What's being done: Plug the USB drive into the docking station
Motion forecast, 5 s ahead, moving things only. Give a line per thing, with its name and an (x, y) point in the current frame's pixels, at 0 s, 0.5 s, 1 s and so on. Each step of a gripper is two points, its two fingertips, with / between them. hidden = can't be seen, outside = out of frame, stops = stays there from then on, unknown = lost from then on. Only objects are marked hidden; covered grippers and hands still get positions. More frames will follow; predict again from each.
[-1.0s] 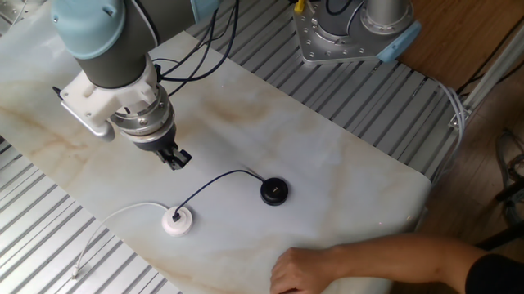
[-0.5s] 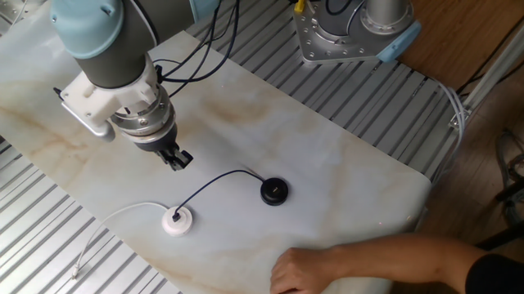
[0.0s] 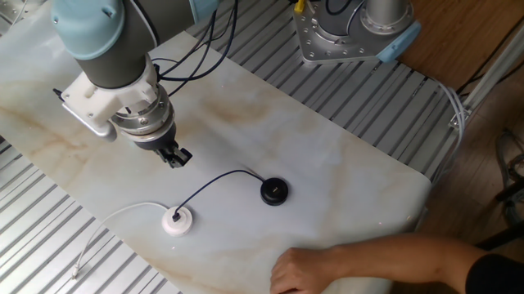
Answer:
gripper: (177, 164)/(168, 158) (176, 164)/(168, 158) (176, 168)/(166, 162) (174, 174)/(164, 167) (174, 174)/(163, 167) (173, 174)/(162, 167) (174, 176)/(162, 169) (173, 176)/(162, 169) (175, 177)/(164, 169) (176, 169)/(165, 162) (175, 168)/(165, 161)

